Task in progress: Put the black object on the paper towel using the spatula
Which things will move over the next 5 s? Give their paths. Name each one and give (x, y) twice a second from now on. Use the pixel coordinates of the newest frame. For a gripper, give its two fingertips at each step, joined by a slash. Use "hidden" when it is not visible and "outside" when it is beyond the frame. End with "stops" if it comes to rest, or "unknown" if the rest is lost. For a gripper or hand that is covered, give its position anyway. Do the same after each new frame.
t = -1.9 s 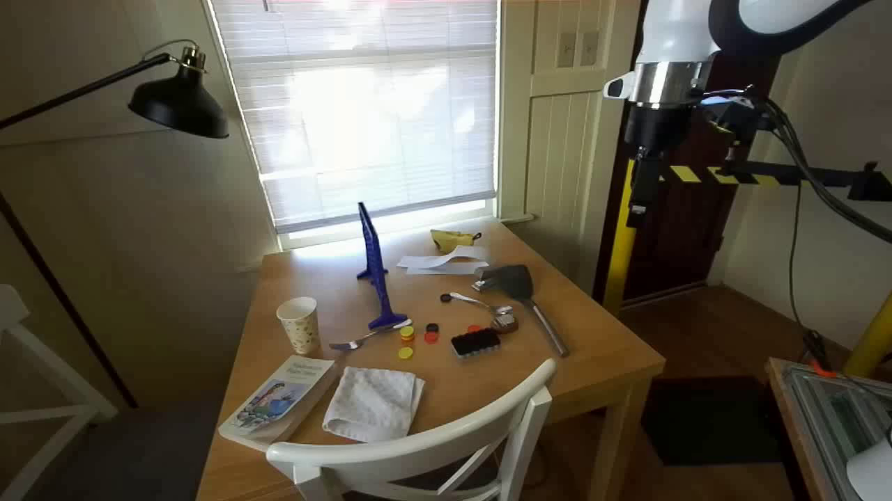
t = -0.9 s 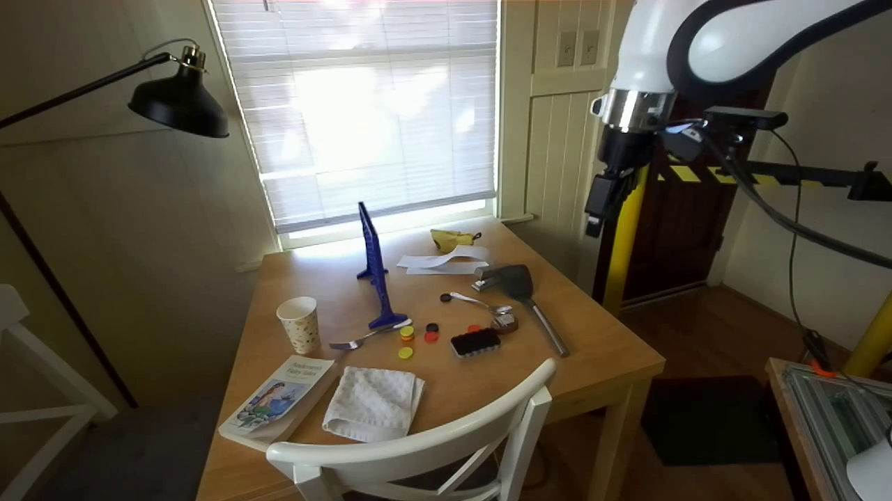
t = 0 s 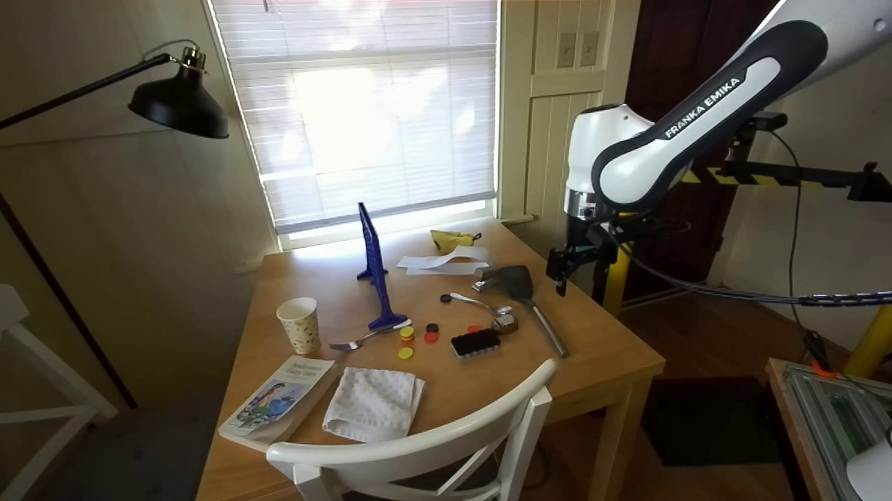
black spatula with metal handle: (527, 305) (527, 305) (527, 305) (527, 305) (527, 305) (537, 304) (558, 291) (572, 292) (577, 298) (569, 311) (541, 347)
gripper: (596, 282)/(562, 293) (594, 305)/(558, 313) (573, 324)/(535, 324) (556, 325)/(521, 324) (555, 327)/(528, 327) (550, 324)/(541, 325) (575, 304)/(566, 306) (601, 305)/(594, 308) (610, 311)/(605, 315) (609, 313)/(604, 317) (576, 353)/(574, 357)

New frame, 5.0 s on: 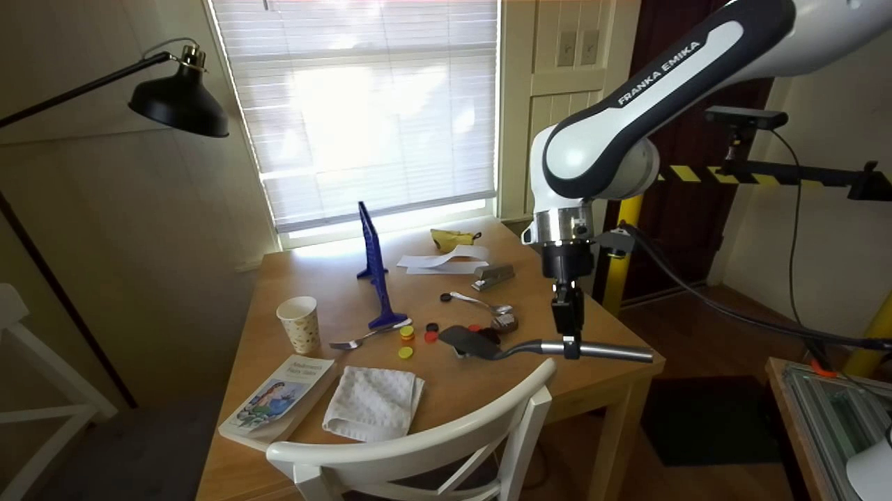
black spatula with metal handle: (541, 347) (538, 349) (516, 355) (500, 373) (486, 374) (490, 370) (500, 366) (505, 364) (528, 359) (555, 354) (571, 348)
black brush: (475, 342) (475, 342) (475, 342) (475, 342) (475, 342) (479, 341) (489, 336) (497, 332) (501, 330) stops
small jar with metal lid: (505, 320) (505, 320) (505, 320) (505, 320) hidden hidden hidden hidden hidden (530, 315) (530, 315)
gripper: (576, 353)/(574, 357) (574, 356)/(572, 360) (550, 359)/(546, 362) (532, 382)/(528, 385) (517, 385)/(511, 388) (517, 380)/(510, 382) (528, 378)/(520, 379) (533, 377)/(525, 378) (540, 377)/(532, 379) (586, 364)/(579, 367) (604, 350)/(598, 353)

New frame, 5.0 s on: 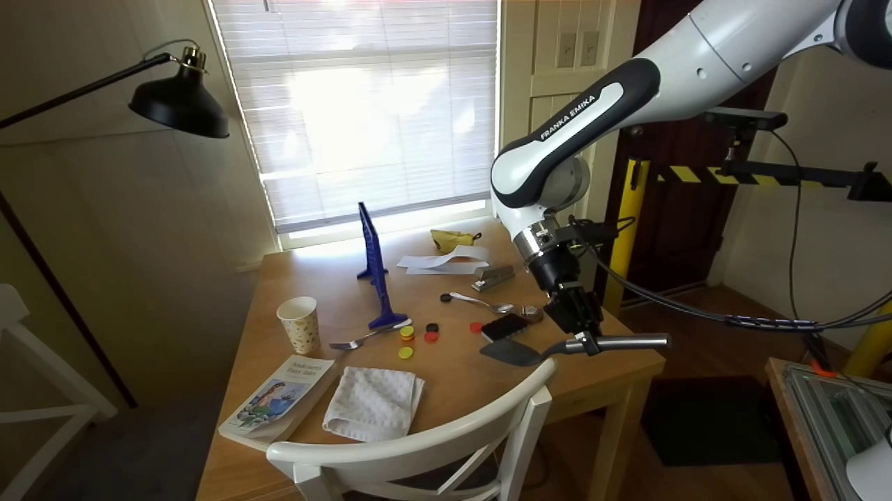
black spatula with metal handle: (571, 348) (564, 357) (542, 356) (523, 346) (512, 340) (501, 340) (493, 338) (492, 340) (498, 336) (506, 330) (530, 315)
black brush: (505, 327) (504, 327) (502, 326) (496, 321) (495, 318) (494, 315) (493, 313) (492, 309) (490, 299) (488, 289) (494, 280)
gripper: (604, 350)/(598, 353) (597, 361)/(590, 365) (570, 362)/(562, 364) (551, 355)/(541, 357) (538, 350)/(528, 351) (522, 352)/(512, 352) (513, 355)/(502, 354) (505, 357)/(495, 356) (518, 363)/(508, 364) (529, 349)/(520, 352) (558, 326)/(550, 330)

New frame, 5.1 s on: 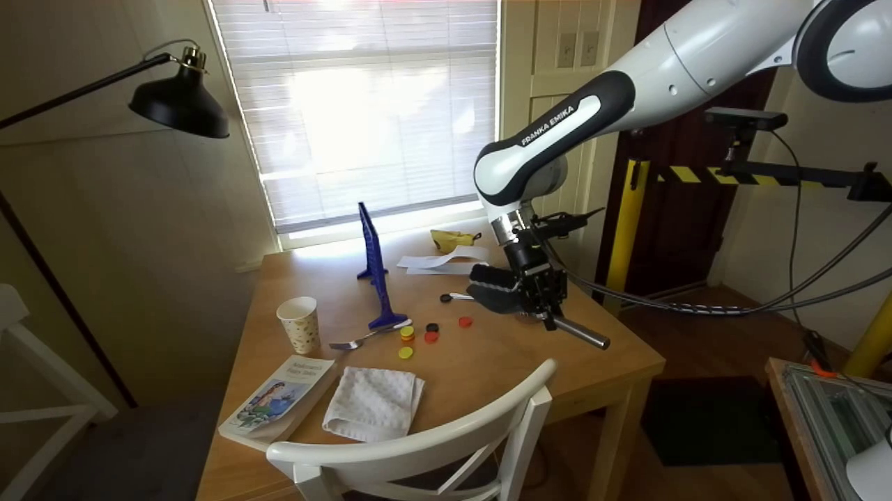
black spatula with metal handle: (534, 313) (555, 303) (558, 303) (549, 294) (535, 277) (528, 271) (524, 270) (510, 266) (514, 265) (519, 264) (522, 263)
black brush: (495, 278) (504, 273) (506, 274) (500, 266) (492, 251) (489, 247) (486, 245) (476, 240) (479, 243) (483, 247) (485, 248)
gripper: (562, 324)/(554, 328) (588, 311)/(581, 316) (591, 310)/(584, 315) (582, 307)/(575, 312) (564, 280)/(557, 284) (557, 277)/(551, 281) (554, 275)/(548, 279) (536, 274)/(531, 277) (537, 271)/(532, 274) (548, 272)/(543, 274) (548, 271)/(543, 270)

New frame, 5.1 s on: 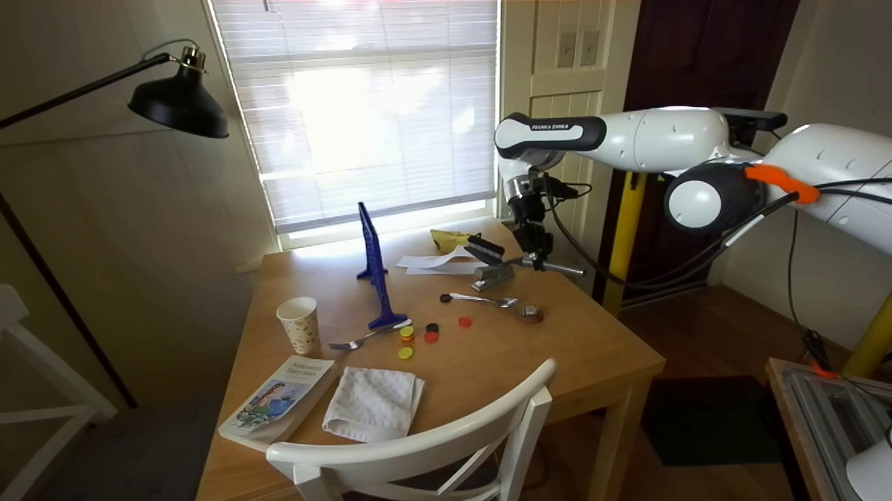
black spatula with metal handle: (523, 263) (513, 258) (502, 248) (485, 246) (457, 262) (459, 262) (461, 275) (471, 289) (478, 298) (478, 307) (478, 310)
gripper: (547, 271)/(542, 271) (538, 270)/(533, 268) (524, 262)/(519, 258) (510, 260)/(505, 256) (477, 280)/(470, 280) (484, 280)/(478, 282) (488, 291)/(484, 295) (502, 301)/(499, 305) (508, 306)/(506, 310) (507, 315)/(505, 320) (501, 292)/(492, 306)

